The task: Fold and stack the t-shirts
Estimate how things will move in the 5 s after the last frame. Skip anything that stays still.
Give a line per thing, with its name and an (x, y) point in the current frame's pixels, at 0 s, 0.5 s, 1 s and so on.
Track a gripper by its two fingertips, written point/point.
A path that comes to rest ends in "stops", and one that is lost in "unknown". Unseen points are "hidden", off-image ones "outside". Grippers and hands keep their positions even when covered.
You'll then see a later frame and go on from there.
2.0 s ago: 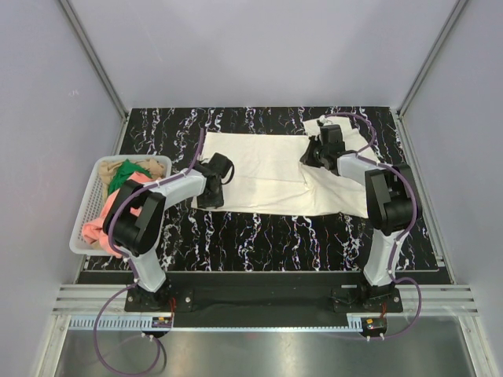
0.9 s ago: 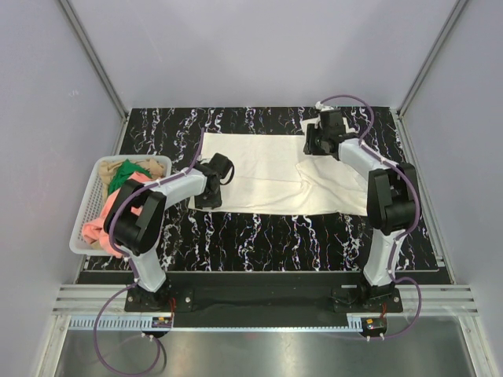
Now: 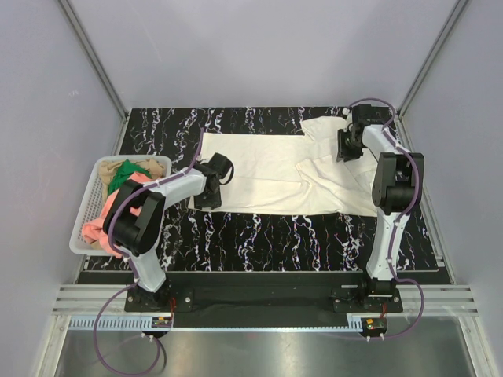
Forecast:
robot's left gripper: (202, 208)/(211, 207) (202, 208)/(211, 207) (201, 208)/(211, 207) (201, 208)/(210, 208) (200, 208)/(210, 208) (209, 169)/(221, 168) (207, 188)/(218, 188) (203, 202)/(214, 201) (209, 189)/(221, 187) (211, 167)/(225, 166) (229, 174)/(241, 176)
robot's right gripper: (338, 160)/(344, 161) (338, 162)/(341, 162) (341, 158)/(341, 158) (341, 150)/(341, 150) (339, 148)/(339, 148) (352, 151)/(355, 152) (367, 195)/(369, 195) (378, 203)/(379, 204) (385, 199)/(389, 201) (368, 136)/(379, 144) (357, 110)/(367, 117)

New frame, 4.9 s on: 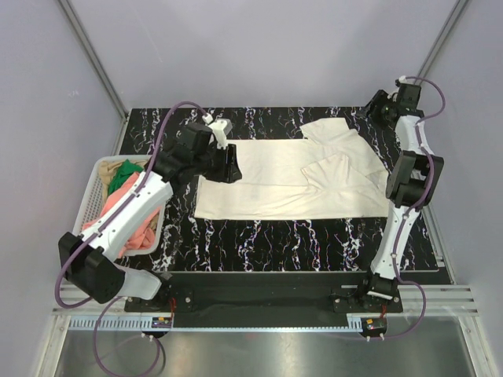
robot's left gripper: (229, 173)/(241, 175) (231, 176)/(243, 179) (229, 173)/(241, 176) (208, 141)/(220, 140) (203, 140)/(213, 139) (203, 142)/(212, 141) (202, 142)/(210, 141) (210, 141)/(210, 141) (208, 131)/(208, 131) (206, 140)/(206, 140) (202, 150)/(202, 150)
robot's right gripper: (358, 114)/(367, 121) (344, 117)/(352, 123) (334, 123)/(335, 123) (334, 120)/(334, 120) (338, 112)/(338, 112) (336, 124)/(336, 124) (336, 125)/(336, 125) (337, 126)/(337, 126) (352, 125)/(352, 125) (359, 137)/(359, 137) (368, 151)/(368, 151)

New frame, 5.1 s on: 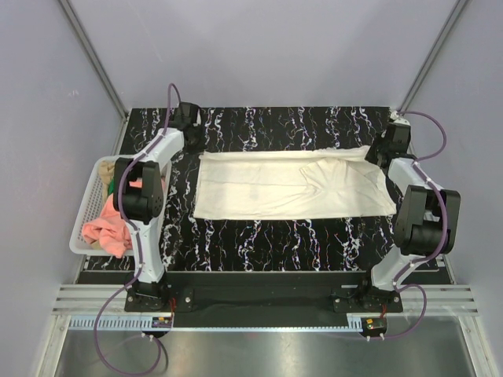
robot's left gripper: (201, 152)/(201, 152) (199, 149)/(199, 149) (199, 164)/(199, 164) (195, 172)/(201, 171) (213, 166)/(220, 166) (207, 179)/(213, 179) (201, 182)/(206, 182) (200, 181)/(204, 181) (198, 170)/(204, 170) (219, 168)/(227, 168) (227, 180)/(234, 180)
robot's right gripper: (370, 156)/(370, 156) (375, 152)/(375, 152) (374, 168)/(374, 168) (369, 178)/(374, 181) (318, 154)/(324, 156) (304, 160)/(308, 161) (312, 174)/(315, 175) (315, 172)/(318, 173) (318, 179)/(321, 180) (350, 160)/(355, 163) (349, 163)/(360, 167)

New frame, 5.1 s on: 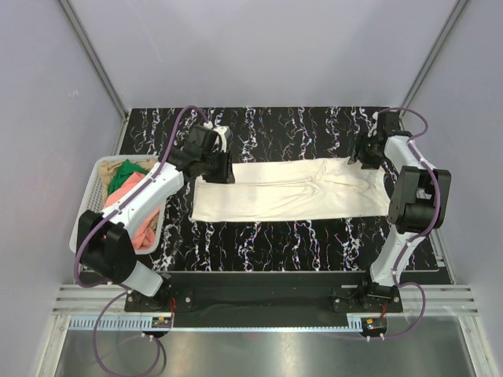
robot's right gripper: (349, 163)/(361, 167) (344, 171)/(356, 176) (341, 181)/(352, 186) (341, 161)/(356, 167) (333, 166)/(344, 169) (335, 164)/(343, 166) (328, 177)/(335, 178) (327, 192)/(334, 195) (339, 160)/(341, 161) (335, 175)/(337, 175) (342, 178)/(346, 179)

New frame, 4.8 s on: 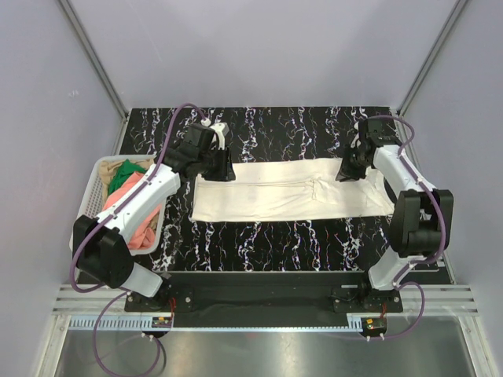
robot's left gripper: (227, 177)/(235, 177) (243, 177)/(250, 178) (296, 180)/(302, 180) (310, 189)/(315, 188) (314, 190)/(319, 189) (314, 192)/(319, 192) (317, 194)/(317, 194) (317, 194)/(317, 194) (312, 191)/(312, 191) (309, 194)/(309, 194) (300, 191)/(305, 191)
robot's right gripper: (337, 179)/(339, 180) (361, 190)/(366, 193) (362, 192)/(367, 196) (362, 195)/(368, 199) (362, 196)/(368, 201) (364, 197)/(367, 200) (365, 202)/(366, 203) (366, 197)/(366, 197) (362, 207)/(362, 207) (361, 210)/(361, 210) (361, 202)/(365, 207)

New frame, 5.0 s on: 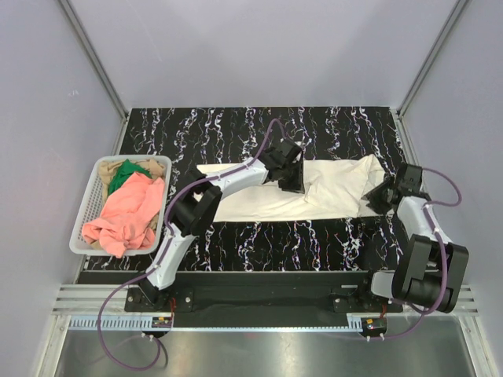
cream t-shirt: (295, 190) (295, 190) (295, 190) (295, 188) (297, 184) (299, 182) (299, 182) (300, 182) (301, 182) (305, 173) (306, 171)
robot's left gripper: (298, 191)/(303, 191) (262, 167)/(268, 166) (256, 168)/(262, 167) (255, 166)/(260, 165) (252, 163)/(258, 162) (239, 152)/(247, 149) (226, 195)/(232, 193) (217, 225)/(220, 224) (222, 220)/(227, 219) (218, 192)/(223, 192) (222, 183)/(226, 183)
robot's right gripper: (363, 198)/(367, 204) (367, 171)/(372, 175) (369, 159)/(374, 162) (374, 165)/(374, 165) (372, 152)/(372, 152) (379, 144)/(387, 150) (361, 155)/(361, 155) (349, 175)/(349, 175) (353, 186)/(353, 186) (361, 163)/(361, 163) (347, 153)/(351, 155)

